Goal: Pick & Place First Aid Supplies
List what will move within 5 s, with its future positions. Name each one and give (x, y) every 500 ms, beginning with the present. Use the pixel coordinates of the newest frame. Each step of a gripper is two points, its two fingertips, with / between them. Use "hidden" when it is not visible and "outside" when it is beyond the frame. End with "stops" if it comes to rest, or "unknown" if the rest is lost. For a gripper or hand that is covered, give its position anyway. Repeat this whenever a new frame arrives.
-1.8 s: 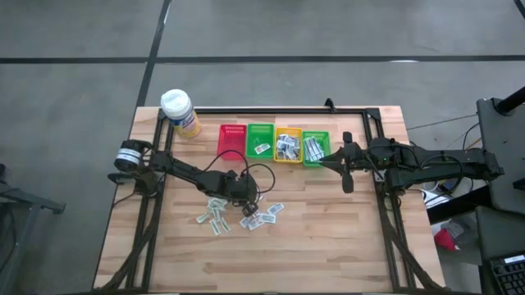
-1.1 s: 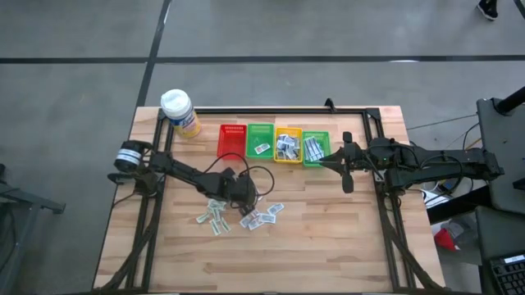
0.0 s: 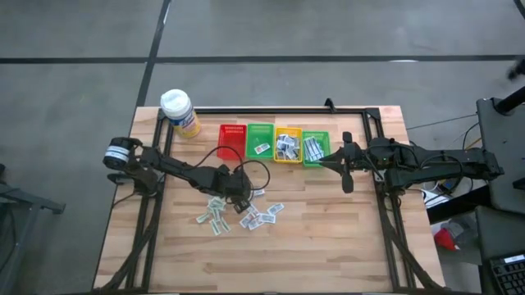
robot's left gripper: (241, 186)/(245, 191) (246, 181)/(252, 186) (251, 183)/(257, 187) (257, 183)/(263, 186) (246, 170)/(253, 174) (236, 179)/(244, 183) (244, 181)/(251, 185) (244, 181)/(251, 185) (242, 184)/(249, 187) stops

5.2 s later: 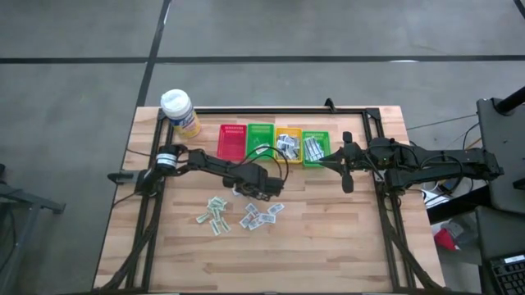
white first aid packet: (240, 190) (240, 190) (240, 186) (240, 183) hidden hidden hidden hidden hidden (256, 142) (257, 145)
robot's left gripper: (245, 188)/(247, 189) (248, 186)/(248, 186) (248, 182)/(248, 182) (250, 178)/(250, 178) (256, 160)/(256, 160) (262, 134)/(262, 134) (268, 127)/(268, 127) (268, 135)/(268, 135) (261, 133)/(261, 133) (261, 134)/(262, 134) (266, 139)/(271, 142)

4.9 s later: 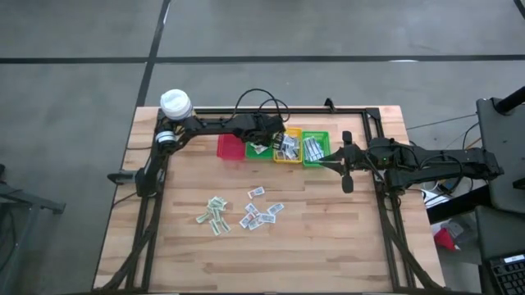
robot's left gripper: (261, 136)/(266, 138) (269, 170)/(272, 175) (259, 185)/(262, 191) (260, 190)/(263, 196) (258, 190)/(263, 198) (257, 182)/(263, 193) (255, 184)/(261, 195) (255, 187)/(257, 191) (258, 186)/(258, 186) (267, 181)/(267, 181) (273, 154)/(273, 154)

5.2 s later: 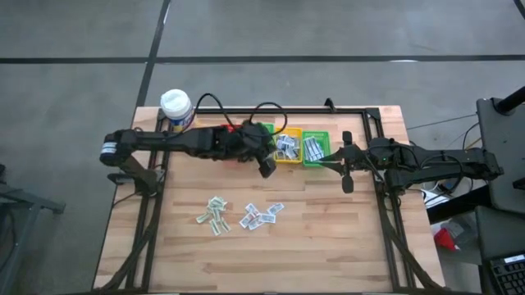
robot's left gripper: (272, 140)/(272, 140) (265, 122)/(265, 122) (262, 123)/(262, 123) (261, 130)/(261, 130) (262, 138)/(262, 138) (262, 137)/(262, 137) (262, 137)/(262, 137) (261, 137)/(263, 138) (259, 140)/(265, 144) (266, 164)/(271, 169) (264, 189)/(267, 196)

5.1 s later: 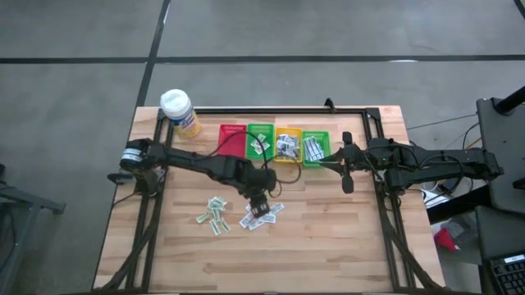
robot's left gripper: (260, 192)/(263, 199) (251, 192)/(253, 200) (251, 194)/(250, 202) (255, 196)/(254, 204) (255, 198)/(253, 206) (253, 183)/(252, 191) (252, 182)/(252, 189) (259, 182)/(260, 190) (260, 189)/(262, 197) stops

